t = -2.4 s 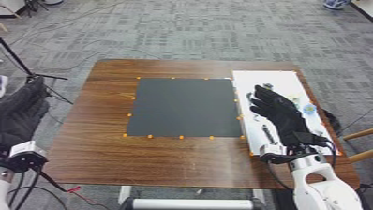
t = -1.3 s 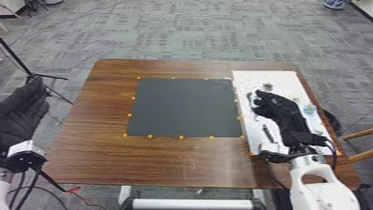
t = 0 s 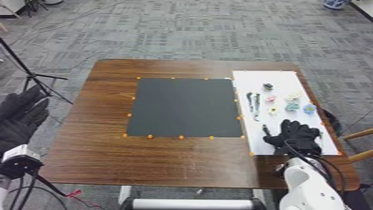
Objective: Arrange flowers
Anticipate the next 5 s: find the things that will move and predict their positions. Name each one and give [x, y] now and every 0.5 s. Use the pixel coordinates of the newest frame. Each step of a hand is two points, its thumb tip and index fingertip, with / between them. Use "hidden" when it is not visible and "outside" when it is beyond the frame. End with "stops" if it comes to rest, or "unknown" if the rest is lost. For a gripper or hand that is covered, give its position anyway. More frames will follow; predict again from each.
left hand: [13, 94]/[39, 86] [15, 94]/[41, 86] [16, 93]/[41, 86] [11, 97]/[34, 88] [5, 100]/[27, 91] [0, 103]/[19, 94] [5, 101]/[28, 92] [9, 99]/[37, 89] [13, 97]/[43, 88] [16, 95]/[45, 86] [13, 97]/[43, 88]
right hand: [264, 139]/[284, 121] [262, 145]/[276, 127] [265, 144]/[273, 127] [232, 130]/[239, 115] [198, 116]/[205, 103] [164, 103]/[171, 92] [156, 114]/[159, 101] [147, 126]/[147, 111] [141, 131]/[140, 115] [140, 127]/[138, 111] [134, 131]/[134, 116]

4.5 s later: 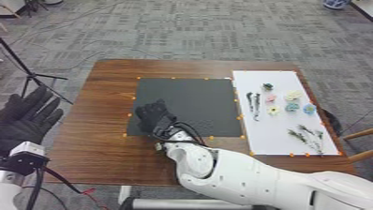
short straight green sprig: hidden hidden hidden [145, 143] [150, 133] [153, 128] [155, 124] hidden [154, 121] stops
left hand: [16, 95]/[45, 86] [13, 97]/[43, 88] [10, 99]/[40, 89] [8, 99]/[40, 89] [10, 96]/[42, 87] [10, 96]/[41, 86] [9, 96]/[40, 86] [10, 96]/[42, 87] [9, 97]/[41, 87] [3, 96]/[33, 84] [0, 97]/[24, 84]
right hand: [140, 127]/[138, 111] [134, 131]/[134, 116] [128, 135]/[130, 120] [123, 139]/[126, 125] [127, 149]/[128, 134] [129, 149]/[130, 132] [132, 142]/[132, 127] [136, 136]/[138, 120] [137, 130]/[143, 111] [193, 97]/[201, 83] [247, 92]/[258, 80]

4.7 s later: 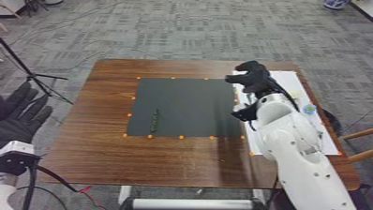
three-branched green sprig: [308, 138] [308, 138] [308, 138] [308, 138] [308, 139] [305, 132] [248, 110] [188, 117] [173, 123] [176, 124] [177, 124]
left hand: [0, 96]/[29, 83] [0, 97]/[21, 85] [0, 99]/[13, 87] [0, 100]/[10, 87] [0, 100]/[8, 88] [0, 101]/[8, 89] [0, 97]/[14, 84] [2, 86]/[36, 79] [7, 81]/[40, 74] [5, 84]/[36, 77] [2, 87]/[34, 80]
right hand: [226, 79]/[235, 68] [261, 102]/[273, 88] [296, 124]/[311, 109] [306, 136]/[319, 122] [308, 140]/[318, 128] [310, 132]/[318, 122] [257, 111]/[261, 101] [193, 117]/[196, 109] [177, 120]/[181, 112] [175, 119]/[182, 110] [174, 118]/[185, 107]

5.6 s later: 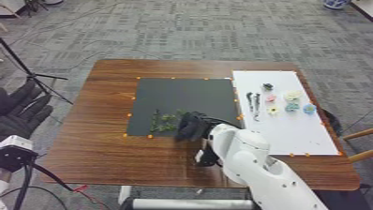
left hand: [2, 89]/[34, 81] [4, 91]/[35, 82] [6, 92]/[37, 83] [6, 94]/[36, 86] [5, 95]/[35, 87] [5, 96]/[35, 88] [4, 97]/[34, 89] [1, 96]/[32, 88] [0, 100]/[14, 88] [0, 101]/[16, 90] [0, 103]/[18, 92]
right hand: [175, 139]/[180, 125] [173, 137]/[177, 121] [170, 137]/[175, 121] [171, 138]/[175, 121] [172, 139]/[176, 122] [172, 140]/[176, 122] [170, 139]/[176, 121] [209, 104]/[212, 89] [261, 110]/[277, 100] [254, 111]/[266, 100] [246, 112]/[255, 99]

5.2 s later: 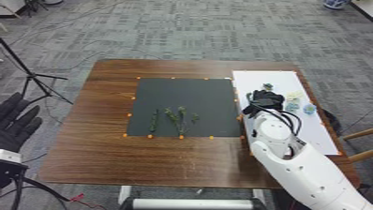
forked dark green sprig: [254, 105] [253, 105] [251, 105] [243, 106] [226, 110] [218, 116] [214, 110] [212, 112] [210, 121] [211, 125] [212, 126]
right hand: [243, 112]/[251, 99] [246, 112]/[252, 101] [249, 113]/[253, 103] [244, 114]/[247, 105] [226, 116]/[230, 107] [219, 125]/[223, 115] [213, 120]/[219, 110] [210, 121]/[216, 112] [211, 127]/[216, 118] [213, 128]/[219, 115] [211, 121]/[219, 112]

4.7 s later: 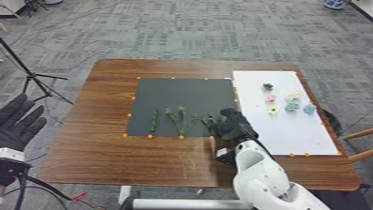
right hand: [213, 127]/[221, 112] [211, 122]/[219, 115] [216, 138]/[223, 128] [213, 143]/[220, 132] [205, 143]/[212, 131] [202, 141]/[209, 130] [204, 139]/[211, 126] [233, 126]/[236, 113] [257, 121]/[258, 107] [263, 121]/[266, 106] [268, 115]/[271, 102]

